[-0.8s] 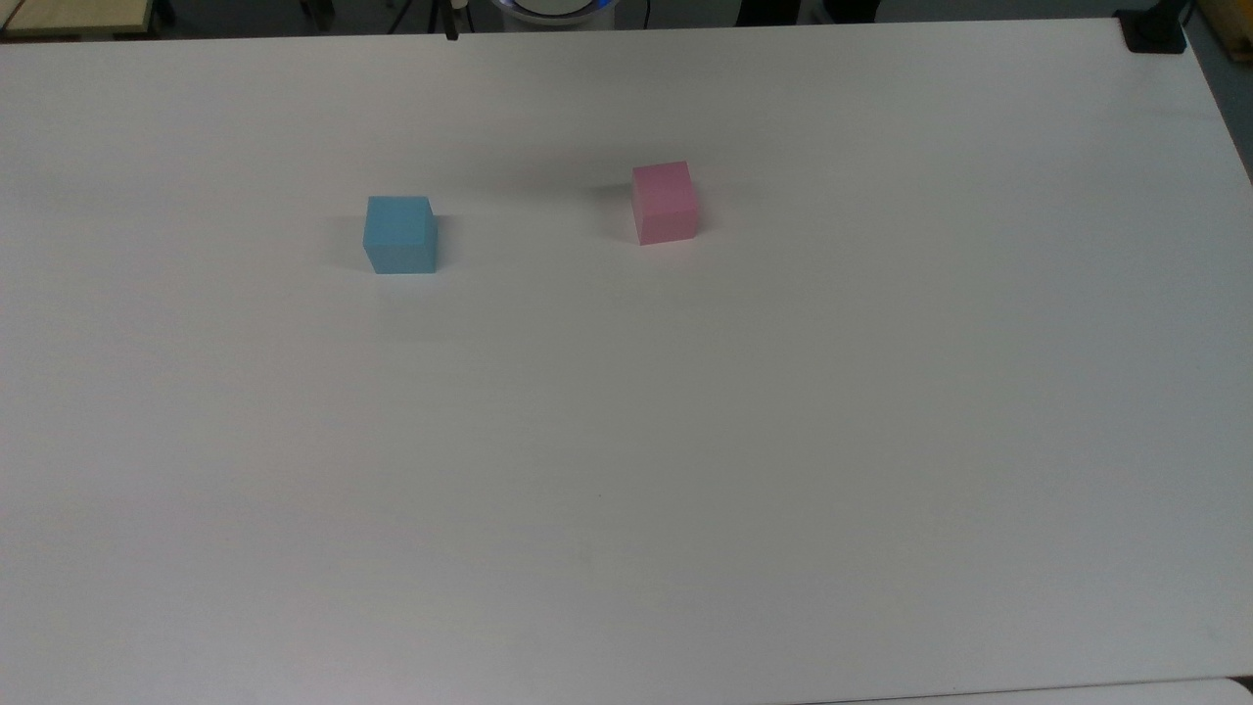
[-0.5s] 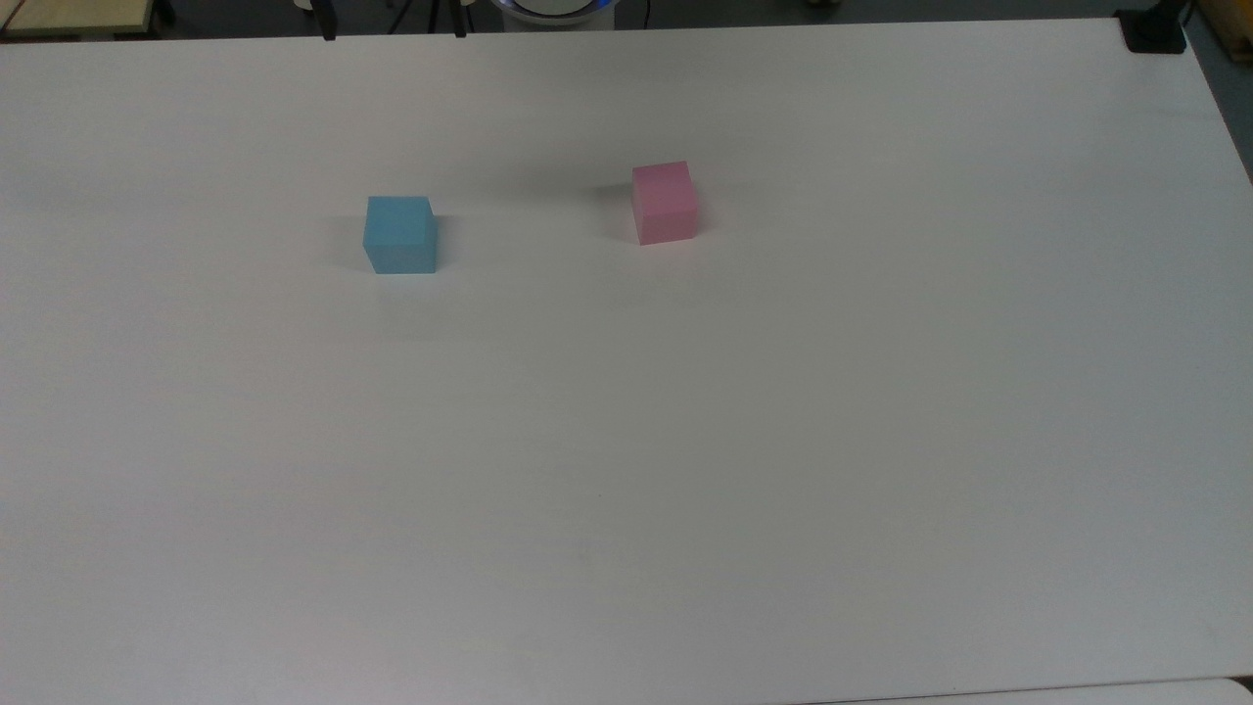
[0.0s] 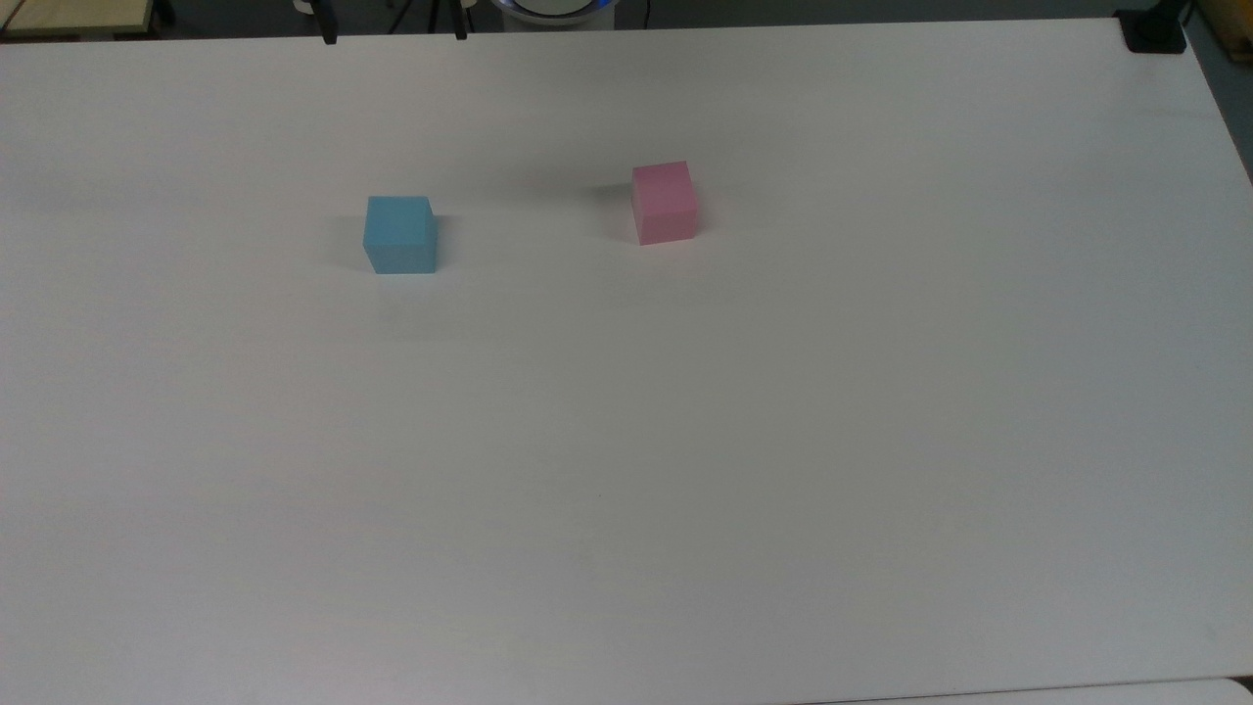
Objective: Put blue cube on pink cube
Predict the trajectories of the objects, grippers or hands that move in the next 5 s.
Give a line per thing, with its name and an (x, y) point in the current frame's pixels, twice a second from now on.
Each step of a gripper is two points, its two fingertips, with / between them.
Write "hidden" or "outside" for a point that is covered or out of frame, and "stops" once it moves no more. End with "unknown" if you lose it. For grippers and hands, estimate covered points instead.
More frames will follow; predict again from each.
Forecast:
black robot gripper: (331, 43)/(462, 39) (333, 40)/(463, 36) (330, 37)/(459, 34) (317, 33)/(446, 33) (305, 22)/(436, 20) (293, 13)/(423, 8) (312, 55)/(431, 48) (341, 130)/(446, 123) (346, 190)/(441, 187) (345, 219)/(435, 217) (356, 228)/(428, 227)

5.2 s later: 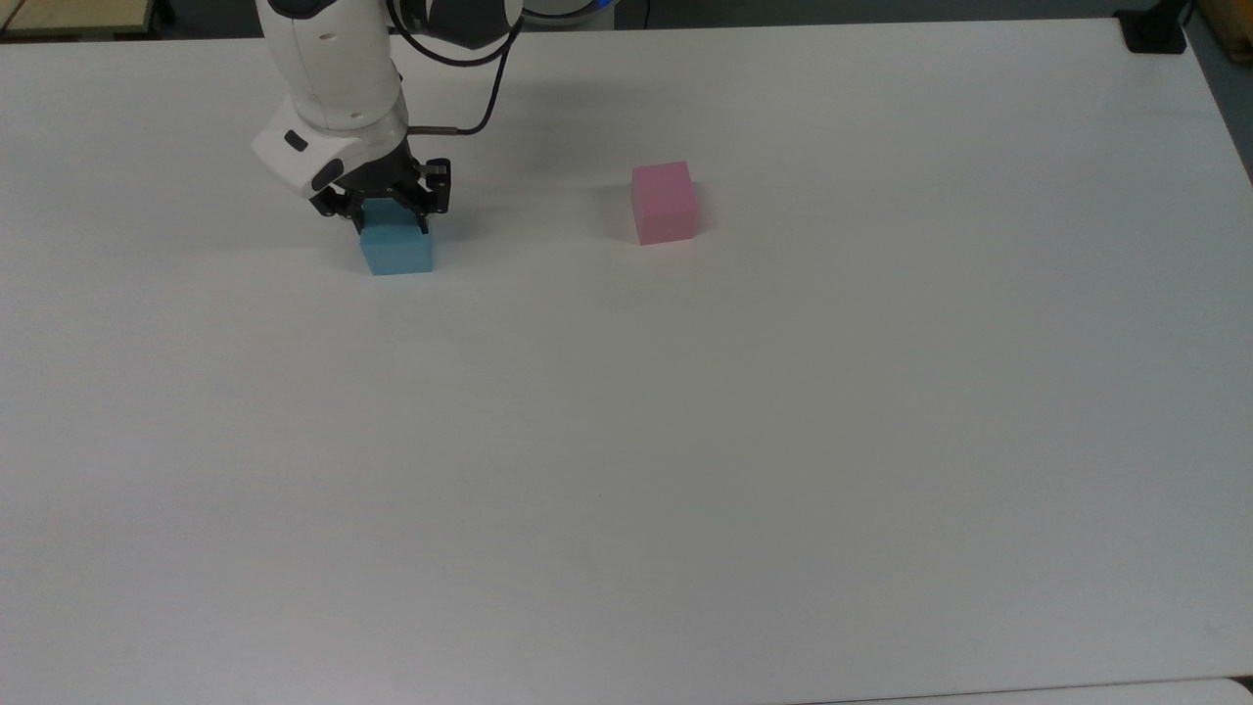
blue cube: (395, 235) (420, 224) (533, 192) (641, 170) (672, 165) (670, 166) (660, 168) (653, 167) stops
black robot gripper: (360, 231)/(425, 231) (386, 218)/(451, 218) (498, 186)/(564, 184) (609, 164)/(673, 163) (640, 161)/(703, 159) (639, 162)/(703, 160) (629, 163)/(697, 162) (620, 158)/(695, 161) (612, 154)/(701, 158) (601, 135)/(696, 140) (484, 91)/(596, 112)

